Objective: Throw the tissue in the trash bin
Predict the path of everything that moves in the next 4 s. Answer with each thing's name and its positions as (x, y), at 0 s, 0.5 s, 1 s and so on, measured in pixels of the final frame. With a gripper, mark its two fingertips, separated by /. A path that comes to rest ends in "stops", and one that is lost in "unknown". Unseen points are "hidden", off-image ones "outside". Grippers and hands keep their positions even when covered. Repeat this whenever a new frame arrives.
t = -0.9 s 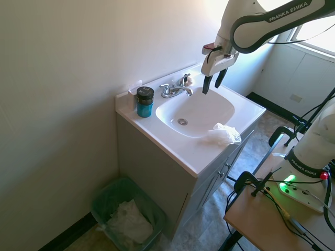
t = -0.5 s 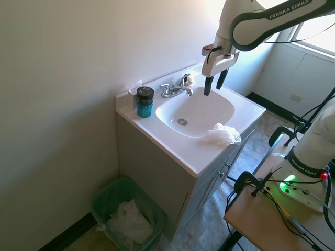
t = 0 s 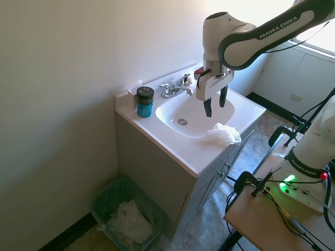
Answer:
crumpled white tissue: (224, 135) (224, 135) (226, 135) (226, 133) (226, 132) (208, 122) (166, 118) (128, 140) (125, 148)
gripper: (221, 105)/(210, 114) (230, 118)/(219, 128) (231, 125)/(221, 135) (228, 126)/(221, 133) (226, 127)/(222, 130) (212, 119)/(211, 119) (171, 110)/(171, 110) (128, 133)/(128, 133) (127, 142)/(127, 142)

